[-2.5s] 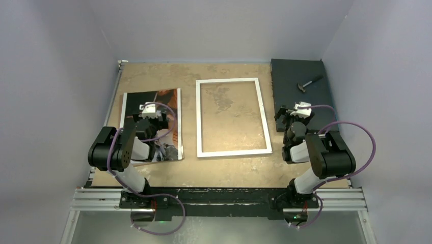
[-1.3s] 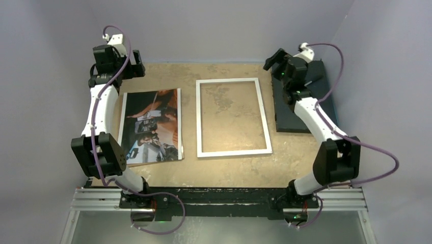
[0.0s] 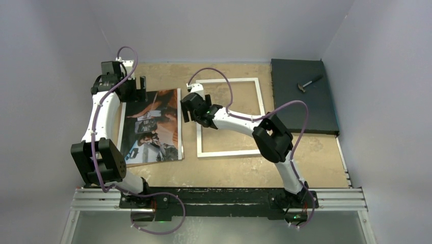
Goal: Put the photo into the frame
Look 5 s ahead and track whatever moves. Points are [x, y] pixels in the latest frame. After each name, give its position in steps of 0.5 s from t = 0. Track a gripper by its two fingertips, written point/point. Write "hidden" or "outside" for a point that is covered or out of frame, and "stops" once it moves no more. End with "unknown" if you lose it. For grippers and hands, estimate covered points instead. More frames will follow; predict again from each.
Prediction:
white wooden picture frame: [232, 117] [232, 117] [229, 115] [222, 112] [201, 99] [200, 101] [202, 101] [215, 97] [228, 94] [236, 94] [233, 100]
robot's left gripper: [128, 99]/[146, 98] [128, 102]/[147, 101] [129, 102]/[147, 102] [129, 103]/[148, 103] [131, 105]/[149, 105] [132, 105]/[150, 105] [140, 101]/[158, 102] [153, 87]/[172, 89] [163, 83]/[182, 87] [163, 88]/[181, 91] [163, 90]/[181, 94]
robot's right gripper: [189, 114]/[205, 110] [192, 119]/[206, 116] [194, 120]/[198, 119] [187, 113]/[191, 113] [176, 87]/[179, 88] [176, 81]/[178, 84] [195, 79]/[196, 82] [215, 73]/[215, 76] [233, 67]/[234, 80] [243, 68]/[248, 75] [249, 84]/[256, 89]

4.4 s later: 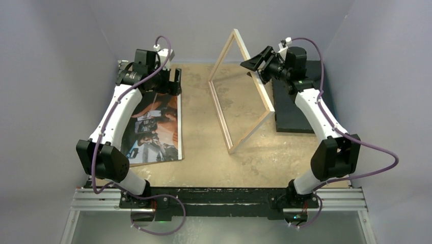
white wooden picture frame: [237, 94] [233, 100] [229, 107] [224, 116] [223, 117] [224, 118] [230, 120] [236, 123] [238, 124] [236, 124] [233, 125]
robot's left gripper: [163, 87]/[181, 91] [163, 90]/[181, 94] [158, 97]/[175, 102] [156, 107]/[173, 113] [159, 106]/[175, 113] [148, 104]/[164, 109] [137, 106]/[154, 110] [136, 104]/[153, 109] [134, 103]/[152, 108] [129, 105]/[147, 109] [127, 108]/[145, 112]
robot's right gripper: [242, 64]/[248, 73] [248, 81]/[256, 87] [252, 101]/[257, 104] [254, 110]/[261, 113] [244, 111]/[253, 114] [196, 137]/[208, 135] [191, 152]/[202, 147] [205, 161]/[220, 153] [198, 121]/[215, 119] [198, 119]/[208, 118] [193, 123]/[198, 122]

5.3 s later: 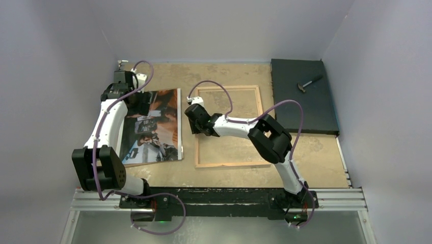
robot's left gripper: [127, 109]/[145, 113] [126, 108]/[145, 112] [108, 111]/[129, 114] [96, 125]/[114, 127] [100, 130]/[115, 132] [105, 130]/[115, 131] [107, 130]/[115, 131] [108, 130]/[115, 131] [109, 128]/[116, 129] [108, 125]/[114, 126] [114, 124]/[117, 125]
robot's right gripper: [194, 128]/[200, 126] [195, 128]/[202, 124] [193, 125]/[208, 119] [167, 115]/[184, 110] [168, 127]/[184, 123] [166, 127]/[181, 125] [161, 122]/[176, 121] [160, 124]/[172, 125] [167, 112]/[183, 111] [171, 113]/[186, 113] [166, 112]/[179, 115]

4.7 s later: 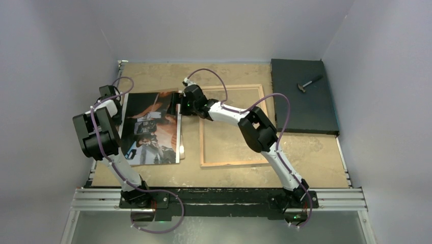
printed photo: [150, 127] [147, 127] [144, 125] [141, 128] [141, 134] [144, 135] [141, 133] [146, 134] [151, 135] [157, 138] [158, 138]
brown backing board: [151, 127] [151, 127] [151, 127] [151, 127] [153, 127] [157, 127] [157, 127] [159, 126] [161, 126] [165, 126] [165, 126]
clear pane: [152, 125] [149, 126] [146, 124] [142, 127] [144, 132] [147, 133] [150, 130] [164, 124] [178, 118] [207, 110] [229, 107]
robot's left gripper: [109, 125]/[116, 126] [116, 125]/[117, 125] [116, 125]/[117, 125] [117, 125]/[117, 125] [118, 125]/[119, 125] [120, 125]/[121, 125] [114, 127]/[118, 127] [115, 128]/[118, 128] [115, 126]/[123, 126] [140, 104]/[154, 108] [169, 105]/[182, 113]
robot's right gripper: [168, 112]/[183, 113] [167, 113]/[179, 117] [165, 108]/[174, 112] [157, 116]/[162, 121] [159, 120]/[165, 125] [164, 123]/[169, 125] [168, 116]/[170, 118] [180, 114]/[180, 114] [197, 95]/[197, 95] [227, 81]/[227, 81] [253, 73]/[253, 73]

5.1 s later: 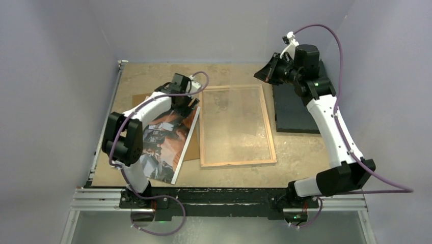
printed photo: [158, 138] [158, 138] [158, 138] [158, 138] [158, 138] [157, 138] [154, 139] [149, 139] stops
brown backing board: [165, 126] [165, 126] [165, 126] [165, 126] [165, 126] [164, 126] [161, 127] [156, 127] stops
clear pane: [232, 107] [234, 112] [232, 114] stops
robot's left gripper: [174, 106]/[186, 115] [175, 112]/[187, 121] [158, 109]/[171, 117] [180, 119]/[193, 128] [184, 119]/[197, 127] [184, 116]/[197, 124] [176, 115]/[189, 123] [180, 110]/[196, 119] [192, 122]/[206, 130] [193, 120]/[202, 126] [187, 115]/[202, 125]
robot's right gripper: [255, 74]/[255, 74] [257, 82]/[257, 82] [256, 89]/[256, 89] [257, 89]/[257, 89] [257, 92]/[257, 92] stops

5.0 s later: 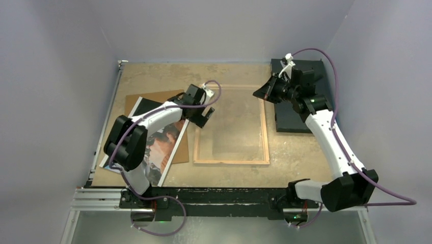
clear pane: [231, 115] [227, 103] [226, 118] [228, 121] stops
robot's left gripper: [187, 112]/[202, 122] [164, 84]/[183, 88] [161, 104]/[178, 110] [165, 107]/[181, 113] [173, 110]/[188, 118] [174, 110]/[189, 118] [174, 110]/[189, 118] [179, 113]/[191, 120] [183, 113]/[194, 120] stops
robot's right gripper: [255, 93]/[255, 93] [246, 82]/[246, 82] [240, 107]/[240, 107] [246, 105]/[246, 105] [250, 105]/[250, 105] [252, 106]/[252, 106] [254, 109]/[254, 109] [254, 109]/[254, 109] [253, 106]/[253, 106] [252, 109]/[252, 109] [251, 111]/[251, 111]

